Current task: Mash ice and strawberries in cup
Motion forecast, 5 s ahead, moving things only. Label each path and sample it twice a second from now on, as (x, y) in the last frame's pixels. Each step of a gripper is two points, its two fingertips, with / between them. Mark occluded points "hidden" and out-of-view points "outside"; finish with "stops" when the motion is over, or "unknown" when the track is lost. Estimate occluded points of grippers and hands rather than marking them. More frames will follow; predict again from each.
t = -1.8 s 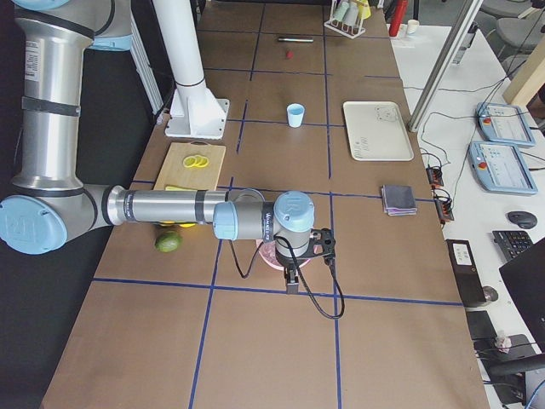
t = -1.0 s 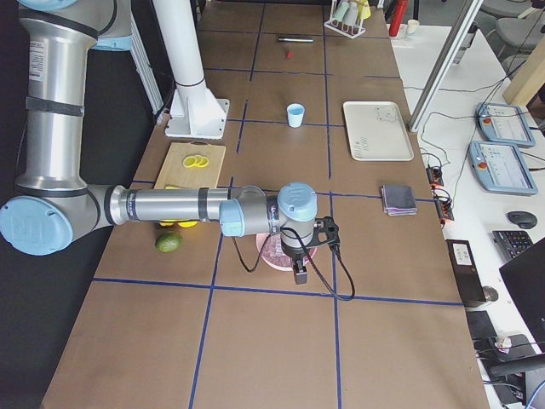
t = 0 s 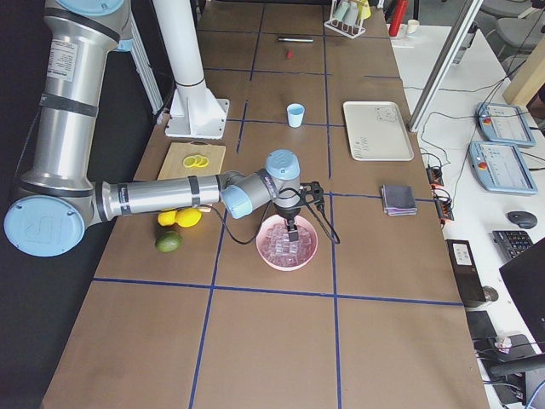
clear ice cube: (280, 255) (280, 255) (280, 255) (281, 253) (282, 245) (284, 238) (287, 223) (297, 176) (307, 130) (297, 109) (293, 105)
robot's right gripper: (288, 216)/(293, 239) (276, 232)/(280, 253) (275, 238)/(279, 257) (276, 241)/(279, 257) (278, 242)/(280, 253) (279, 243)/(281, 248) (286, 222)/(288, 228) (308, 174)/(309, 179) (307, 127)/(308, 131) (298, 99)/(297, 103) (293, 103)/(293, 106)

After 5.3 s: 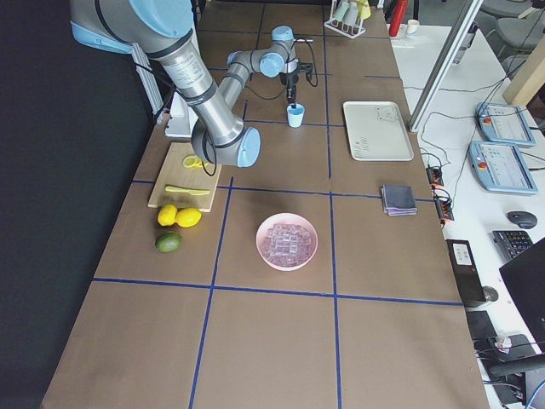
clear ice cube: (288, 239) (288, 239) (288, 239) (288, 239) (288, 239) (288, 239) (288, 239) (288, 239) (288, 239) (288, 239) (292, 219)
robot's right gripper: (294, 105)/(294, 108) (295, 104)/(294, 112) (303, 99)/(302, 112) (311, 120)/(313, 135) (308, 156)/(314, 174) (294, 195)/(301, 216) (290, 218)/(295, 238) (289, 225)/(293, 239) (286, 227)/(289, 240) (285, 231)/(287, 243) (286, 234)/(287, 240)

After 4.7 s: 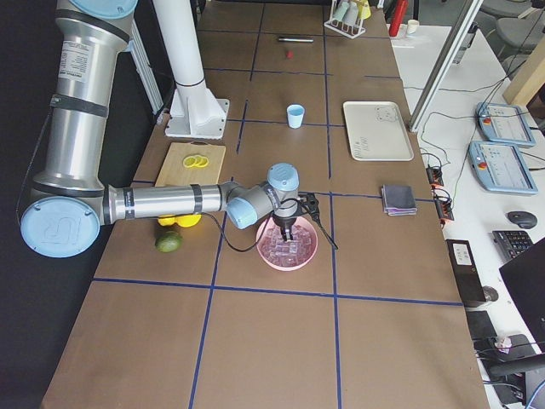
clear ice cube: (288, 239) (294, 206) (301, 173) (307, 139) (302, 126) (297, 114) (294, 107) hidden hidden hidden hidden
robot's right gripper: (285, 233)/(287, 243) (287, 231)/(288, 237) (304, 190)/(305, 194) (306, 134)/(307, 138) (300, 107)/(300, 110) (295, 104)/(295, 107) (296, 104)/(295, 111) (297, 99)/(295, 112) (306, 112)/(306, 125) (315, 150)/(321, 167) (308, 192)/(317, 212)

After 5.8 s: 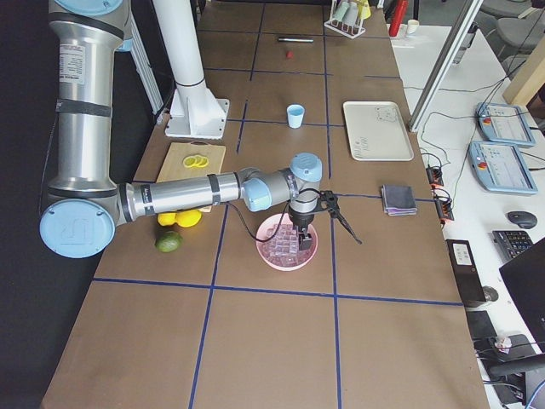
clear ice cube: (295, 256) (295, 256) (295, 256) (296, 247) (302, 209) (308, 171) (308, 144) (301, 128) (293, 113) hidden hidden
robot's right gripper: (296, 229)/(302, 249) (293, 234)/(298, 252) (290, 241)/(294, 257) (290, 246)/(294, 258) (295, 239)/(296, 244) (312, 183)/(313, 188) (307, 128)/(307, 131) (298, 105)/(297, 108) (293, 105)/(292, 109) (296, 101)/(293, 112) (316, 108)/(316, 123)

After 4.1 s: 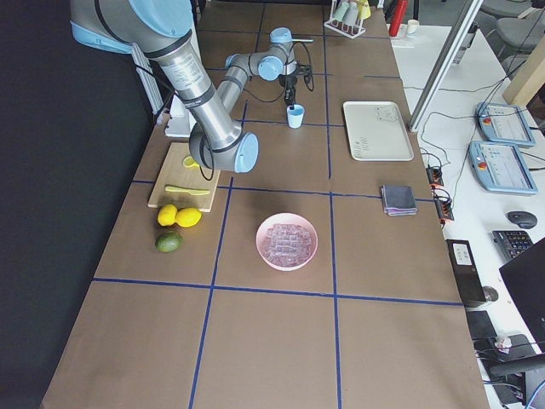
robot's left gripper: outside outside outside outside outside (309, 6)/(306, 12) (300, 28)/(299, 35) (297, 40)/(295, 48) (294, 47)/(292, 55) (293, 50)/(291, 58) (292, 52)/(290, 59)
robot's right gripper: (293, 105)/(292, 110) (299, 99)/(297, 112) (322, 116)/(324, 132) (323, 168)/(332, 188) (291, 233)/(302, 259) (276, 249)/(283, 278) stops

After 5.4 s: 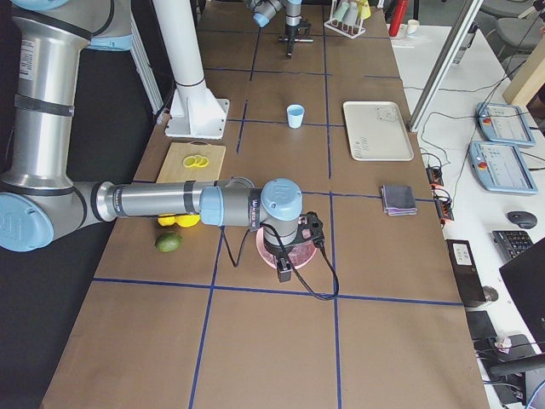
red strawberry: (289, 55) (289, 55) (293, 59) (300, 67) (306, 76) (301, 96) hidden hidden hidden hidden hidden
robot's left gripper: (291, 52)/(289, 59) (290, 56)/(289, 58) (291, 57)/(290, 60) (303, 64)/(304, 67) (309, 74)/(310, 77) (300, 97)/(302, 101) (298, 102)/(299, 106) (297, 95)/(301, 105) (306, 68)/(306, 78) (315, 30)/(312, 38) (315, 4)/(311, 11)

